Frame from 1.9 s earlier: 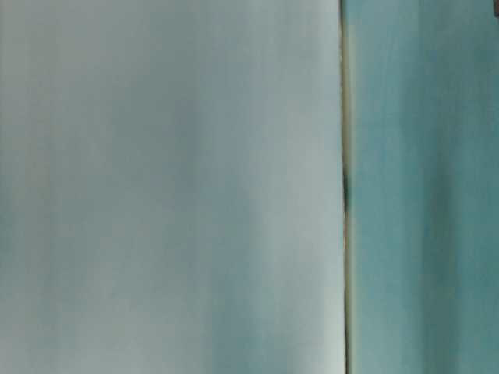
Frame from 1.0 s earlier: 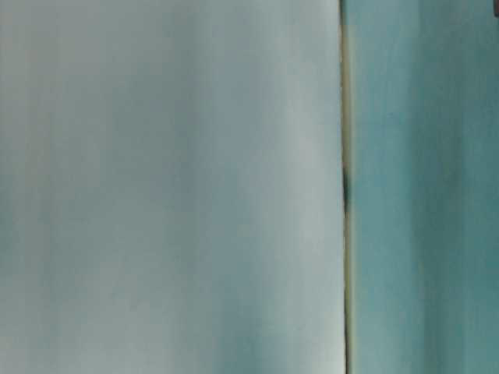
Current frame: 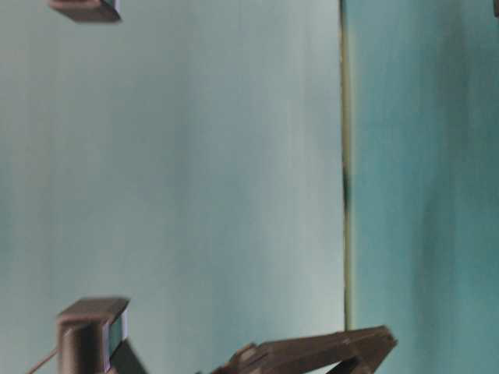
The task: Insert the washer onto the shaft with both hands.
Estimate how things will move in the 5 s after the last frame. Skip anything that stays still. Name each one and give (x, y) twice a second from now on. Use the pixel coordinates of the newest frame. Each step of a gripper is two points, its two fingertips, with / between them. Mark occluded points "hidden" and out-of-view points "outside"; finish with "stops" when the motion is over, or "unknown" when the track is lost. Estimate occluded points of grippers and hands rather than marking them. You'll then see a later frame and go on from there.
left gripper: (389, 333)/(394, 338) (413, 330)/(418, 337) (448, 331)/(454, 338) (459, 325)/(465, 333) (465, 321)/(473, 331) (474, 318)/(494, 341) (489, 318)/(497, 345) (495, 315)/(497, 340) (497, 313)/(497, 336) stops
right gripper: outside (402, 2)/(403, 0) (427, 3)/(429, 0) (439, 5)/(441, 0) (440, 11)/(443, 3) (442, 17)/(451, 1) (465, 10)/(477, 0) (483, 12)/(495, 0) (490, 12)/(497, 0) (496, 13)/(497, 0) (497, 17)/(497, 0)

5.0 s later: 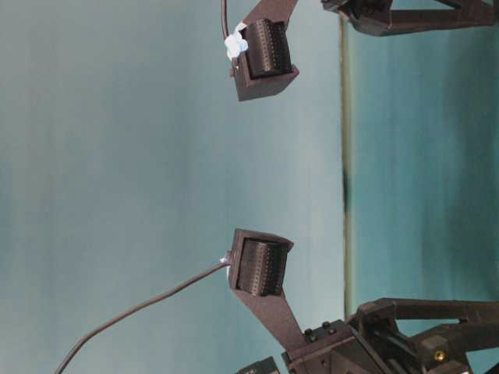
threaded metal shaft: (497, 27) (497, 27) (497, 27) (497, 27) (497, 32) (486, 38) (450, 55) (396, 68) (374, 84) (383, 109) (399, 122)
silver ring washer: hidden hidden hidden hidden hidden hidden (447, 294) (383, 288) (325, 266) (328, 240) (350, 222)
left gripper: (497, 312)/(497, 336) (497, 313)/(497, 337) (497, 318)/(497, 325) (497, 318)/(497, 325) (497, 318)/(497, 325) (497, 317)/(497, 325) (475, 307)/(479, 314) (389, 290)/(396, 296) (329, 265)/(335, 270) (332, 237)/(338, 241) (354, 219)/(360, 223)
right gripper: (497, 17)/(497, 0) (497, 19)/(497, 0) (497, 8)/(497, 0) (497, 3)/(497, 0) (497, 6)/(497, 0) (496, 11)/(497, 3) (470, 26)/(476, 17) (423, 41)/(430, 34) (403, 61)/(410, 55) (413, 88)/(420, 83) (430, 101)/(437, 96)

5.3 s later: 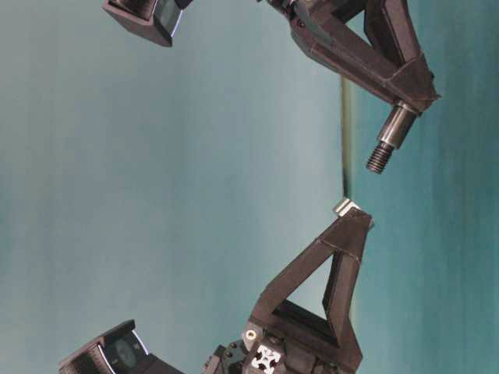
threaded metal shaft: (400, 123) (396, 125) (398, 127) (400, 129) (399, 133) (398, 134) (398, 134) (397, 135) (397, 136) stops
silver ring washer: (354, 215) (352, 202) (357, 191) (362, 180) (373, 176) (379, 157) (390, 138) (396, 133) stops
left gripper: (359, 212)/(365, 216) (356, 199)/(362, 203) (361, 187)/(367, 190) (366, 176)/(372, 178) (377, 172)/(383, 175) (383, 153)/(389, 155) (395, 133)/(402, 134) (404, 128)/(416, 128) (406, 130)/(427, 126) (408, 139)/(437, 131) (406, 162)/(441, 150)
right gripper: (431, 103)/(439, 97) (427, 105)/(434, 100) (428, 107)/(436, 102) (429, 109)/(438, 104) (428, 113)/(436, 108) (427, 115)/(436, 110) (428, 115)/(437, 110) (427, 116)/(435, 111) (424, 118)/(433, 114) (422, 120)/(431, 116) (421, 122)/(430, 117)

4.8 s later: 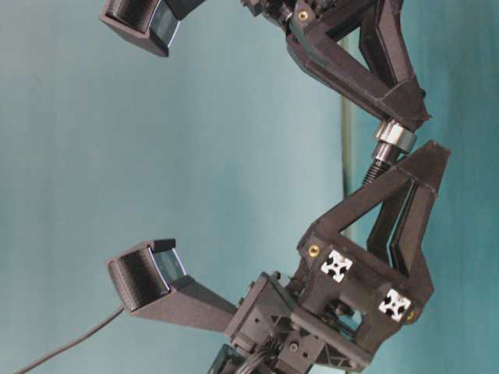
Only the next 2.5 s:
left gripper: (407, 158)/(441, 147) (404, 167)/(440, 156) (387, 226)/(422, 231) (381, 254)/(414, 265) (376, 259)/(406, 267) (380, 263)/(411, 272)

